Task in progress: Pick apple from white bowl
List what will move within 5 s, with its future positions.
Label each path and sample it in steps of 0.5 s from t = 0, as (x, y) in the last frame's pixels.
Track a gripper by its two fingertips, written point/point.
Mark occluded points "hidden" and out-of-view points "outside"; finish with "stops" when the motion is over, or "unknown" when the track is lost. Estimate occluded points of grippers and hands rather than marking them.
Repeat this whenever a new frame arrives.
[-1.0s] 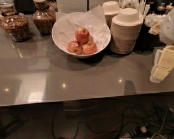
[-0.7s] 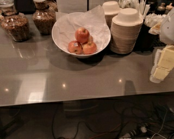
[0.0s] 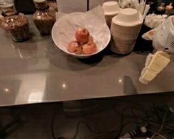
robot gripper with yellow fingers: (142, 81)/(142, 37) (125, 74)/(132, 35) (108, 60)/(122, 24) (99, 47)/(111, 17) (89, 34)/(96, 18) (82, 35)/(88, 17) (78, 36)/(83, 18) (77, 39)/(84, 22) (78, 42)/(84, 26) (80, 42)/(86, 28) (82, 42)/(88, 28)

